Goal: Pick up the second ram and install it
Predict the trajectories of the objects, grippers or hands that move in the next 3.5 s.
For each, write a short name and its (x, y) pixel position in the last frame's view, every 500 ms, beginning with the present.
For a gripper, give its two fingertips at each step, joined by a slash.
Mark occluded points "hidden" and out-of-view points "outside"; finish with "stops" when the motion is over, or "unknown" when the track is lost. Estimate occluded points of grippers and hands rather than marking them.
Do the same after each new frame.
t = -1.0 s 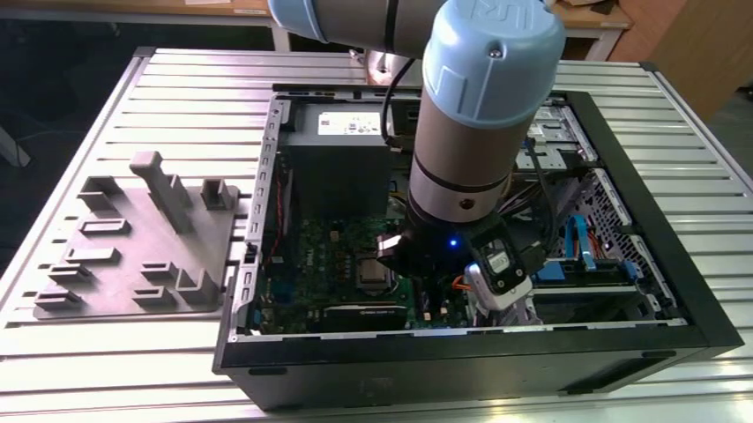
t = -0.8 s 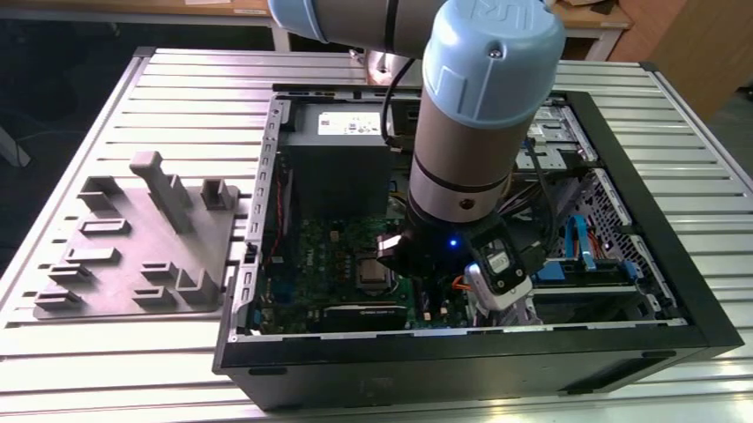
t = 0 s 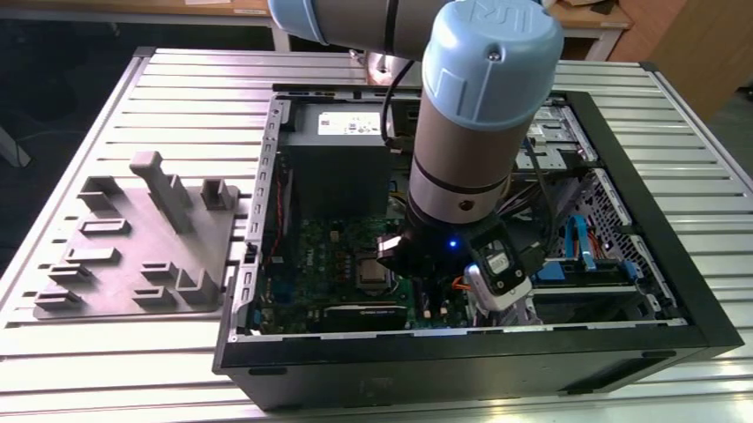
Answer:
gripper: (427, 289)/(427, 289) (427, 289)/(427, 289) (427, 289)/(427, 289) (427, 289)/(427, 289) (428, 287)/(428, 287) (430, 282)/(430, 282) (430, 281)/(430, 281) (429, 272)/(429, 272)

